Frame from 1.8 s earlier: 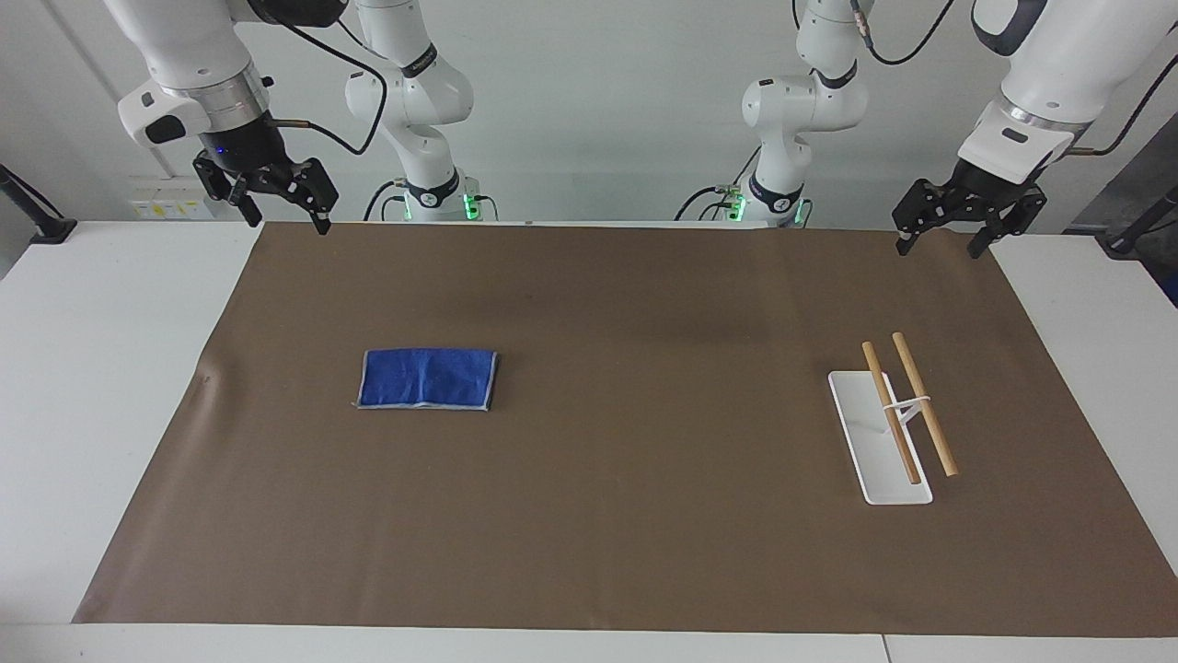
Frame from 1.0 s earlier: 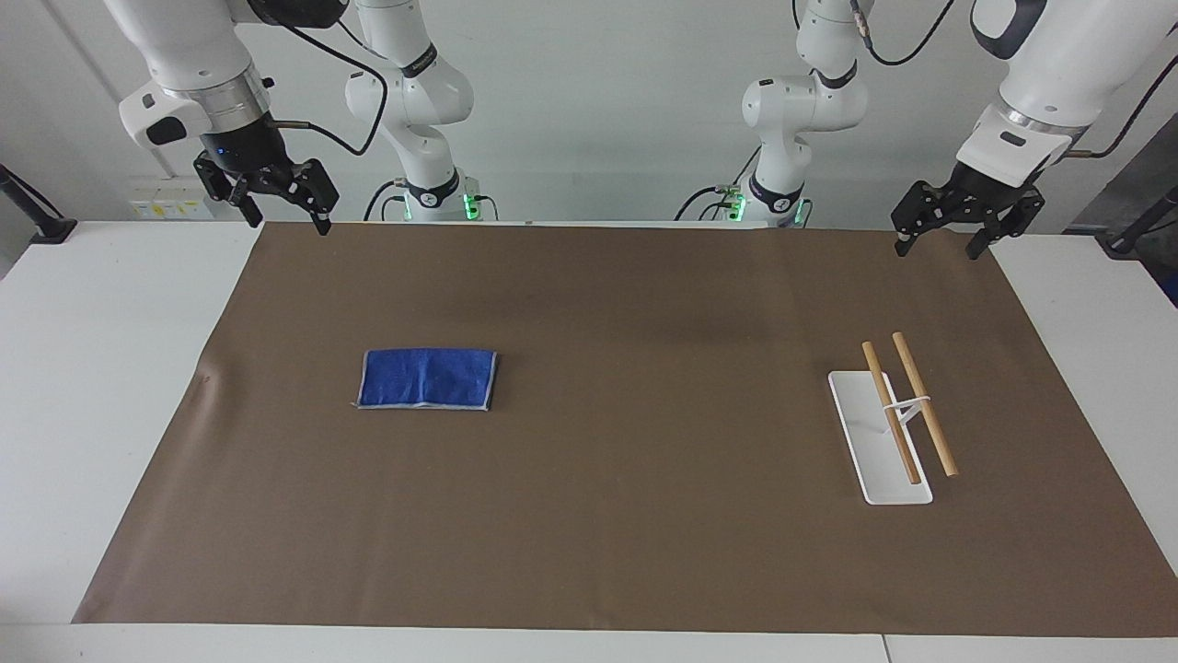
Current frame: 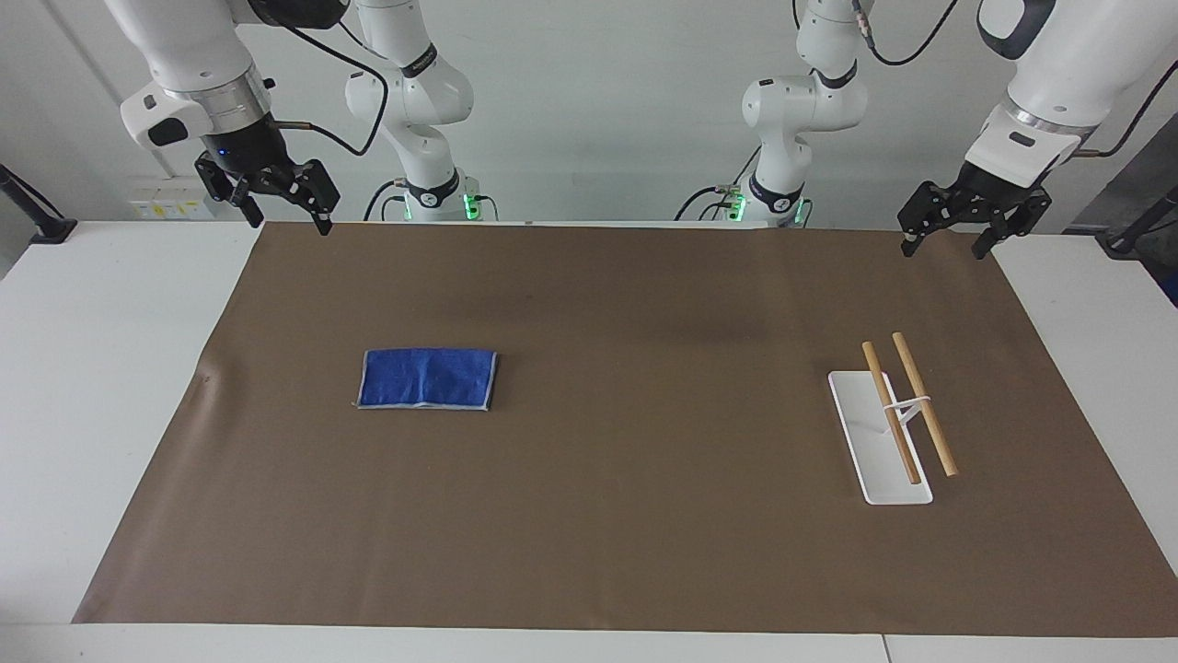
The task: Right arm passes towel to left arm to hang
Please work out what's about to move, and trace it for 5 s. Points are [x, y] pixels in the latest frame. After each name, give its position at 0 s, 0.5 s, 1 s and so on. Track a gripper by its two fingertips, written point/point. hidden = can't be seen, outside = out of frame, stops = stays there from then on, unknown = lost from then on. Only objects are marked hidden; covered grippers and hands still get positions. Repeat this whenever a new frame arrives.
blue towel: [427, 379] [427, 379] [427, 379] [427, 379] [427, 380] [429, 385] [451, 385] [518, 364] [589, 331] [645, 304] [683, 287]
robot's left gripper: [909, 250]/[975, 251] [909, 250]/[975, 251] [909, 250]/[975, 251] [909, 250]/[975, 251] [909, 250]/[975, 251] [909, 250]/[975, 251] [909, 250]/[975, 251] [909, 250]/[975, 251] [901, 252]/[966, 252] [813, 267]/[858, 259] [750, 272]/[762, 252]
robot's right gripper: [263, 224]/[327, 231] [323, 289]/[384, 291] [378, 365]/[432, 364] [399, 388]/[448, 387] [406, 391]/[446, 390] [425, 394]/[428, 394] [435, 385]/[437, 385] [501, 361]/[504, 360] [588, 320]/[590, 319] [639, 290]/[640, 288] [662, 286]/[663, 285]

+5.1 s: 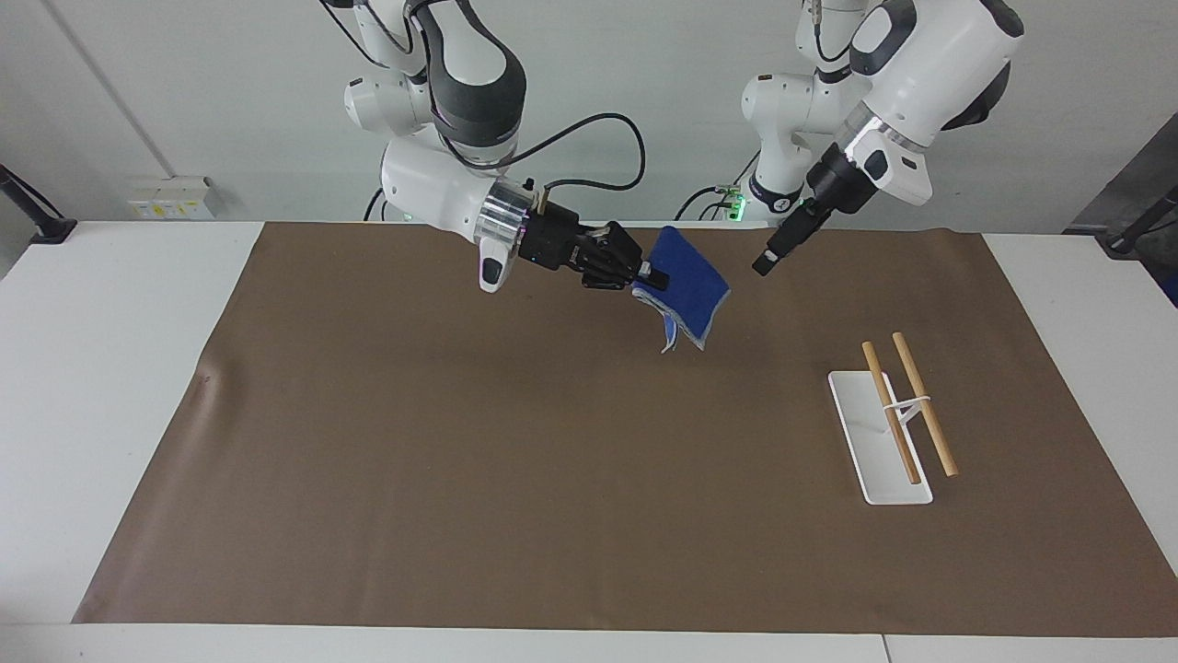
blue towel: [683, 287] [681, 289] [682, 292] [683, 293] [684, 301] [732, 376] [831, 428] [906, 435] [930, 426] [913, 427] [907, 427]
robot's left gripper: [738, 275]/[742, 253] [711, 283]/[694, 262] [714, 290]/[709, 285] [714, 289]/[714, 288] [729, 297]/[728, 296] [769, 358]/[768, 358] [862, 411]/[860, 411] [966, 412]/[964, 411] [1014, 401]/[1012, 401] [1028, 399]/[996, 392] [1047, 388]/[978, 372]
robot's right gripper: [661, 286]/[662, 285] [660, 287]/[661, 286] [658, 291]/[659, 289] [657, 292]/[657, 291] [628, 319]/[644, 303] [556, 356]/[601, 338] [451, 335]/[506, 334] [362, 261]/[420, 266] [275, 209]/[334, 217] [259, 216]/[319, 225] [250, 217]/[311, 226]

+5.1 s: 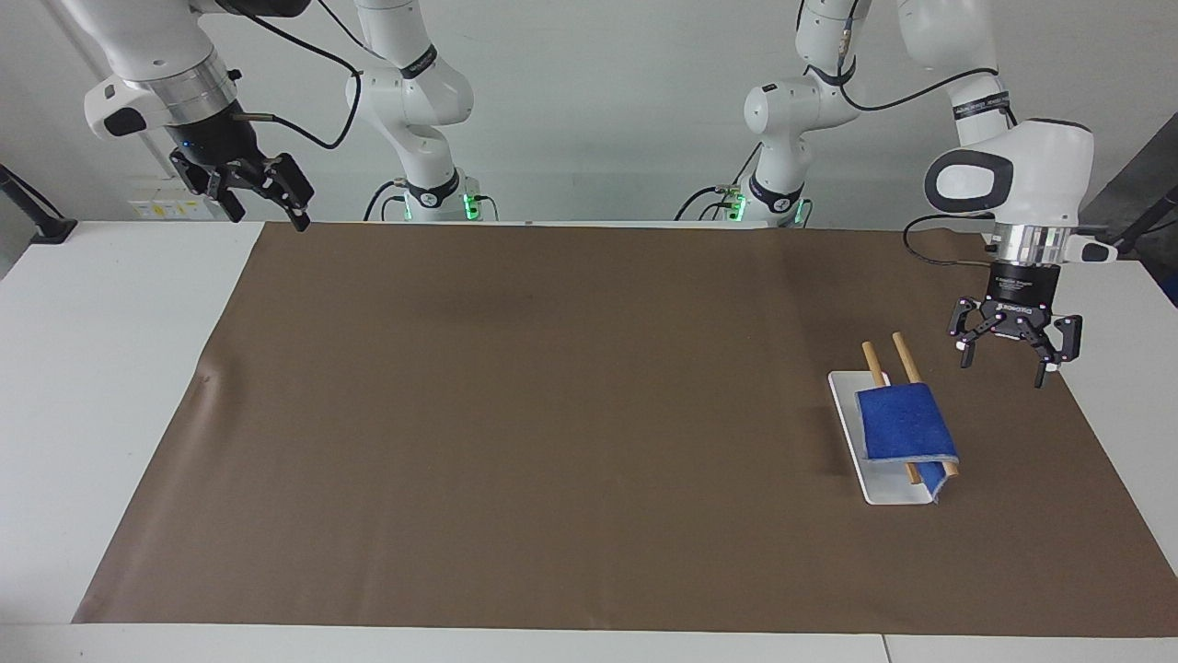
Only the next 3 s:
robot's left gripper: [1040, 382]/[971, 366] [939, 373]/[896, 353] [896, 356]/[912, 341] [935, 325]/[1004, 320] [924, 287]/[1001, 286] [896, 258]/[966, 258] [897, 251]/[964, 251]
robot's right gripper: [242, 218]/[302, 226] [258, 219]/[318, 227] [266, 217]/[330, 226] [264, 210]/[328, 219] stops

